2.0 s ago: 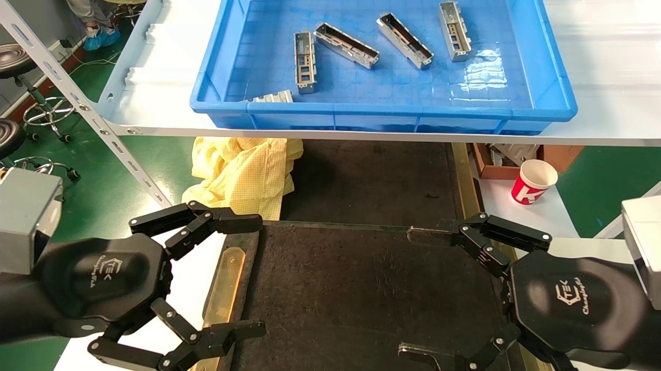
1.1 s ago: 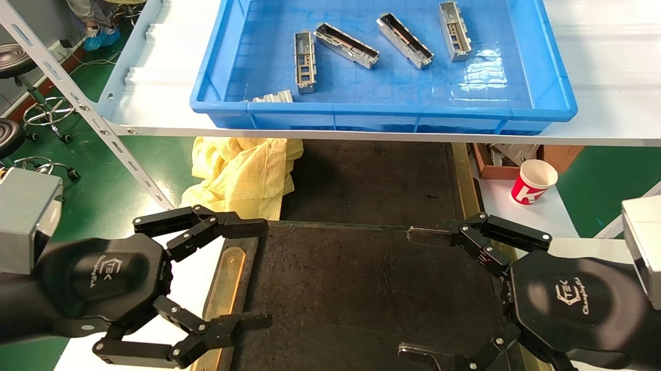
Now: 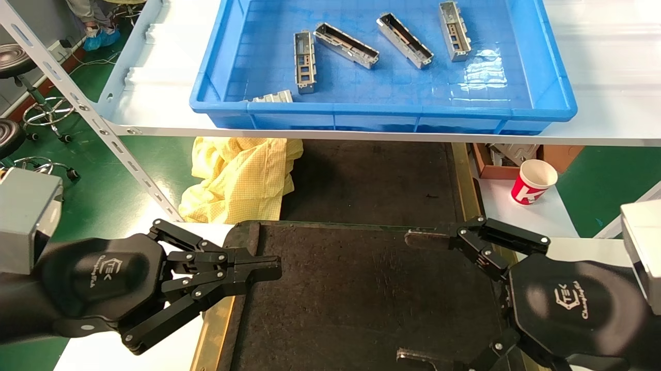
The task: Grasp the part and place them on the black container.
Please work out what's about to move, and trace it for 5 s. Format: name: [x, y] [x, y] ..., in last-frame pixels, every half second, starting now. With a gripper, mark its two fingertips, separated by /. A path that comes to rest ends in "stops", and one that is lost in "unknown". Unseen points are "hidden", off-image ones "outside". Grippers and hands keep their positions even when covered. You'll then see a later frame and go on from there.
slotted metal housing: [347, 45] [347, 45] [347, 45] [347, 45] [347, 45] [347, 45] [347, 45] [344, 47] [340, 22] [335, 11] [325, 75]
left gripper: [280, 263]/[280, 273] [280, 263]/[280, 273] [280, 263]/[280, 273] [280, 263]/[280, 273] [280, 263]/[280, 273] [280, 263]/[280, 273] [279, 249]/[282, 286] [271, 231]/[275, 312] [265, 226]/[268, 321] [260, 223]/[263, 328] [260, 223]/[263, 328]
right gripper: [406, 238]/[398, 356] [393, 128]/[376, 215] [384, 60]/[357, 114] [373, 45]/[341, 90] [368, 29]/[334, 74] [372, 35]/[337, 77] [366, 36]/[335, 69] [360, 52]/[345, 67] [362, 29]/[348, 42] [361, 18]/[349, 32] [356, 72]/[347, 95]

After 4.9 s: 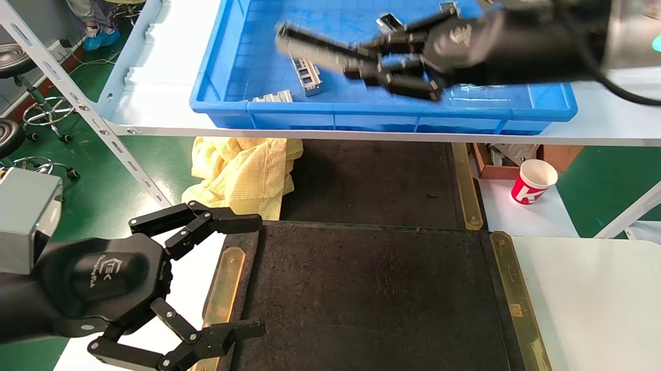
slotted metal housing: [325, 50] [323, 173] [313, 252] [304, 296] [297, 289] [293, 270] [292, 264] [285, 272] stops
right gripper: [355, 49]/[345, 71] [357, 162]/[354, 190] [338, 240]/[337, 265] [322, 284]/[323, 307] [313, 280]/[312, 300] [309, 264]/[305, 282] [308, 258]/[303, 276] [300, 265]/[296, 284] [300, 260]/[294, 282] [304, 241]/[294, 282] [308, 230]/[295, 286]

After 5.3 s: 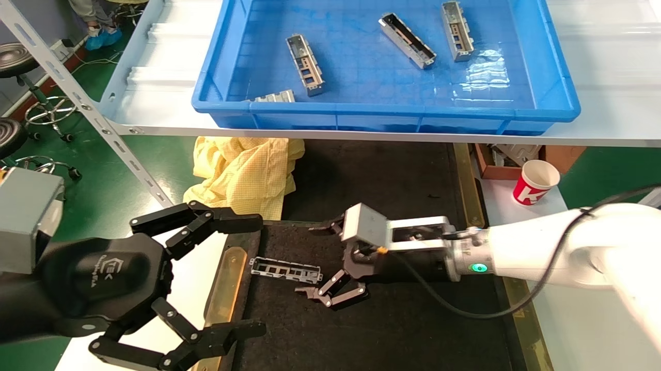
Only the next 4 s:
right gripper: [309, 230]/[295, 291] [330, 222]/[315, 290] [351, 215]/[334, 290] [370, 214]/[353, 298] [385, 223]/[371, 319] [400, 232]/[389, 341] [409, 237]/[400, 353] stops

